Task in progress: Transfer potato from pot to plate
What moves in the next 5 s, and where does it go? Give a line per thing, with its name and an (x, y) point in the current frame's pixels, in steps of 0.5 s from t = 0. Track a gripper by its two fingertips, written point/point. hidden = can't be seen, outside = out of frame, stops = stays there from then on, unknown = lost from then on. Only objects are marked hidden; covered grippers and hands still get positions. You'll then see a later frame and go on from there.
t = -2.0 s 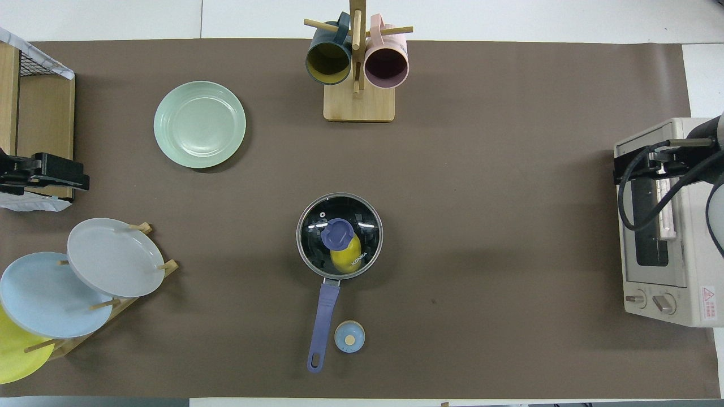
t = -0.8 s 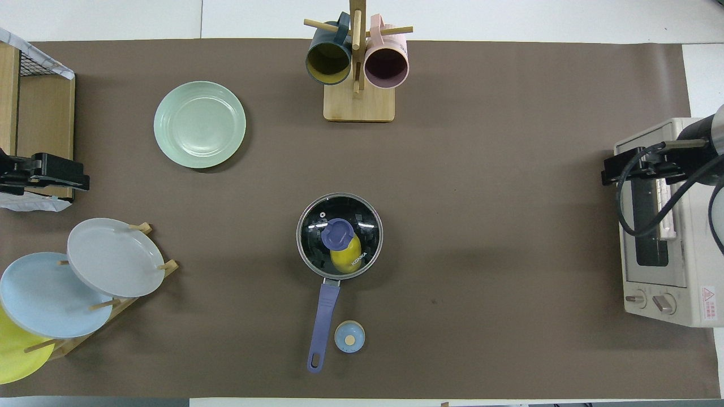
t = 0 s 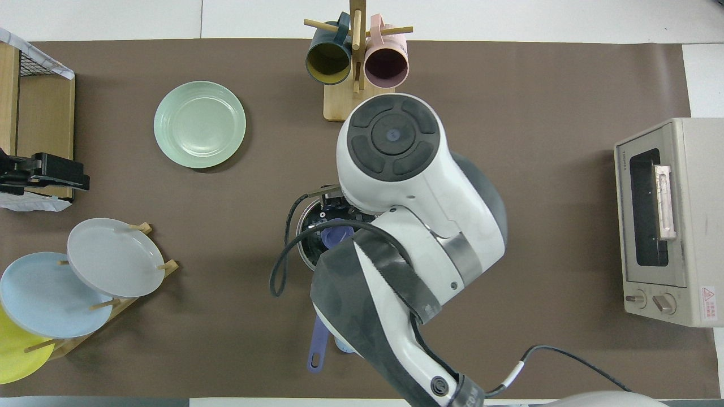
glass lid with blue knob: (339, 235) (339, 235) (339, 235) (339, 235) (339, 235) (340, 233) (399, 209) (517, 179) (552, 197) (551, 216) (551, 216)
robot's left gripper: (81, 181)/(20, 186) (81, 181)/(20, 186) (81, 181)/(20, 186) (81, 181)/(20, 186) (81, 181)/(20, 186) (82, 181)/(21, 186) (86, 180)/(24, 185) (236, 193)/(178, 201) (339, 224)/(295, 229) (356, 232)/(314, 237) (362, 238)/(321, 243)
robot's right gripper: (385, 197)/(335, 208) (375, 220)/(330, 230) (359, 231)/(315, 243) (357, 227)/(313, 240) (352, 229)/(322, 238) (354, 225)/(324, 234) (431, 176)/(399, 186) (551, 171)/(523, 183) (571, 202)/(545, 213) (582, 195)/(544, 212) (648, 167)/(593, 180)

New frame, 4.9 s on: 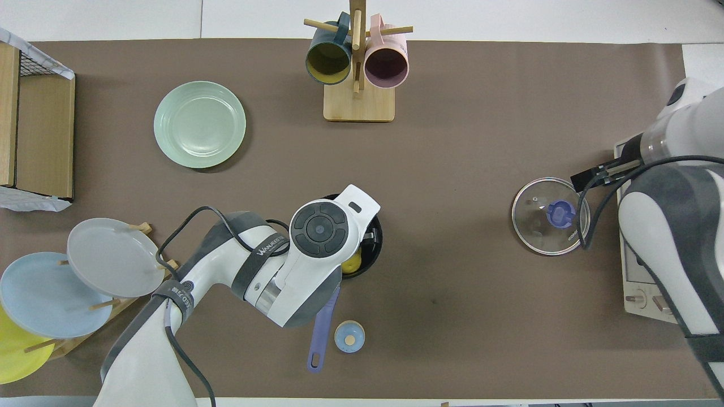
yellow potato: (345, 251) (345, 251) (344, 251) (342, 249) (304, 220) (219, 161) (177, 128) (199, 136) stops
robot's left gripper: (361, 236)/(320, 241) (362, 244)/(322, 251) (355, 243)/(328, 248) (351, 239)/(325, 245) (320, 205)/(289, 215) (184, 123)/(152, 133) (194, 116)/(167, 120) (211, 129)/(185, 131) (213, 127)/(176, 129) (133, 107)/(84, 113) (70, 165)/(8, 173)
robot's right gripper: (627, 168)/(578, 183) (672, 171)/(612, 182) (670, 175)/(610, 186) (673, 176)/(612, 187) (684, 177)/(623, 185) stops

